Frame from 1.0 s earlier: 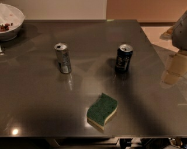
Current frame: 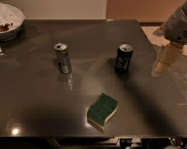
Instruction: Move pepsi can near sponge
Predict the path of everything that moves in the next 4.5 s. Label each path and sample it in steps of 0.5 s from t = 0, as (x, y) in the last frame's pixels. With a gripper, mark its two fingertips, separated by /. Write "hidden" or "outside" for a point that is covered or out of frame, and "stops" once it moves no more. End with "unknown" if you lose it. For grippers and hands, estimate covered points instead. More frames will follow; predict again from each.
blue pepsi can: (124, 58) (124, 58) (124, 58) (123, 58) (123, 58) (115, 61) (108, 67) (103, 74) (100, 78) (100, 78)
robot gripper: (155, 75)/(154, 34) (145, 72)/(146, 35) (136, 69)/(138, 37) (127, 66)/(131, 40) (122, 61)/(126, 45) (115, 64)/(119, 47) (109, 70)/(112, 52) (104, 78)/(105, 58) (101, 82)/(101, 63) (101, 82)/(100, 62)

